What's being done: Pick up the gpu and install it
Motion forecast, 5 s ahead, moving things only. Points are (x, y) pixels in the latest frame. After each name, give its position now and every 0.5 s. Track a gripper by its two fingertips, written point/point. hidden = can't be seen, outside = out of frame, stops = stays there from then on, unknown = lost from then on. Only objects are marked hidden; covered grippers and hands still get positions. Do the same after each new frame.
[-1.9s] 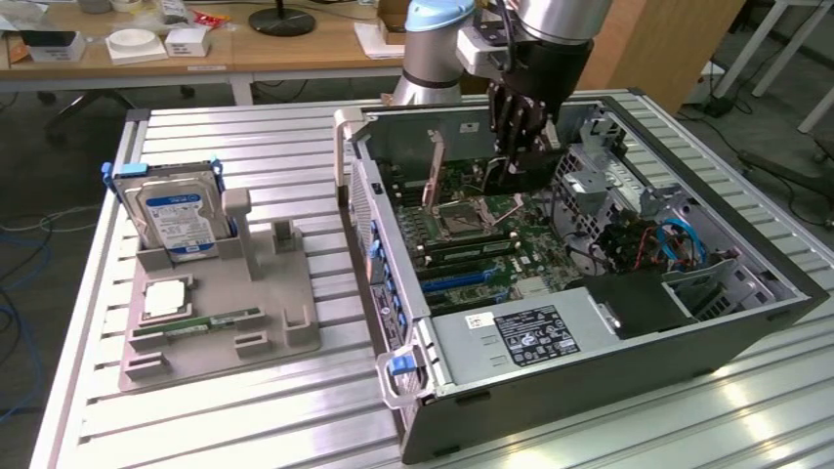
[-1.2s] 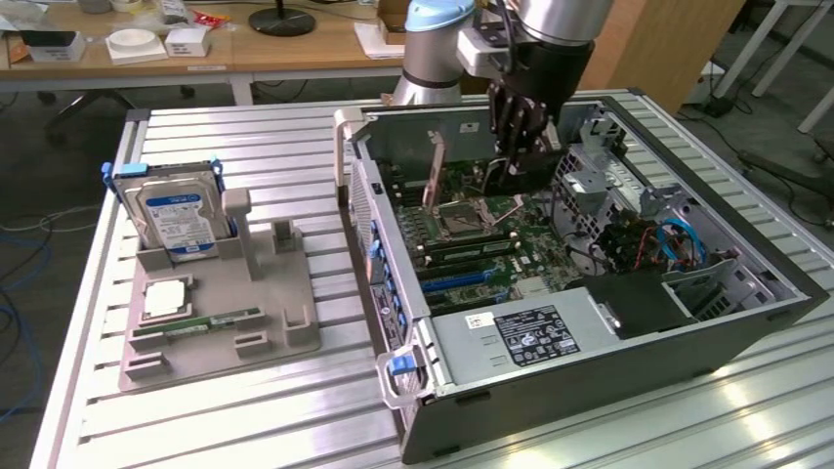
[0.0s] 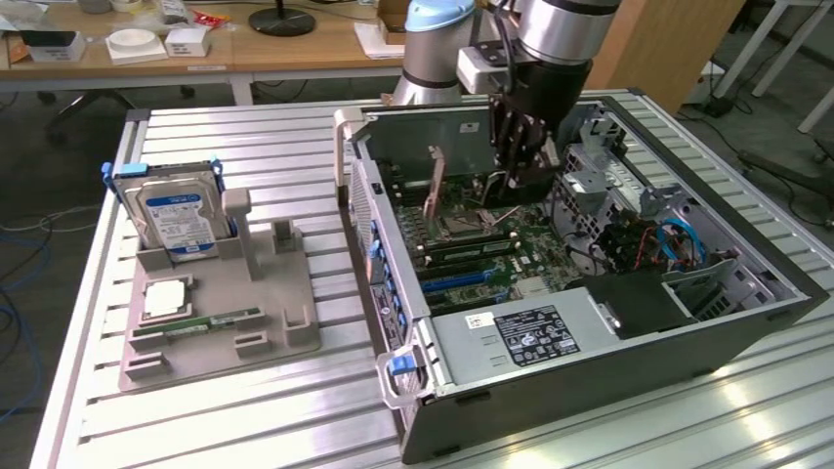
black graphics card with metal bracket: (491, 191) (491, 198) (491, 203) (490, 206) (488, 209) (488, 213) (487, 217) (486, 221) (485, 225) (484, 229) (480, 231)
gripper: (499, 185)/(505, 195) (500, 193)/(505, 202) (498, 198)/(503, 207) (497, 201)/(502, 211) (497, 203)/(502, 213) (500, 210)/(505, 220) (494, 213)/(499, 223) (493, 216)/(498, 226) (493, 218)/(498, 229) (493, 223)/(498, 233) (488, 224)/(493, 235)

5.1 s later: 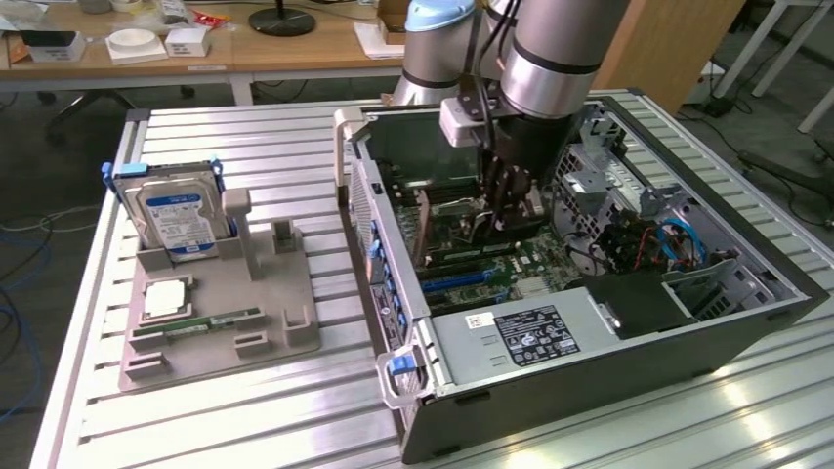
black graphics card with metal bracket: (480, 232) (477, 235) (475, 239) (474, 243) (473, 245) (470, 247) (467, 249) (464, 251) stops
gripper: (488, 225)/(493, 235) (487, 229)/(492, 239) (483, 233)/(488, 243) (482, 238)/(487, 248) (482, 242)/(487, 252) (480, 242)/(485, 253) (478, 246)/(483, 256) (474, 247)/(478, 257) (472, 248)/(477, 258) stops

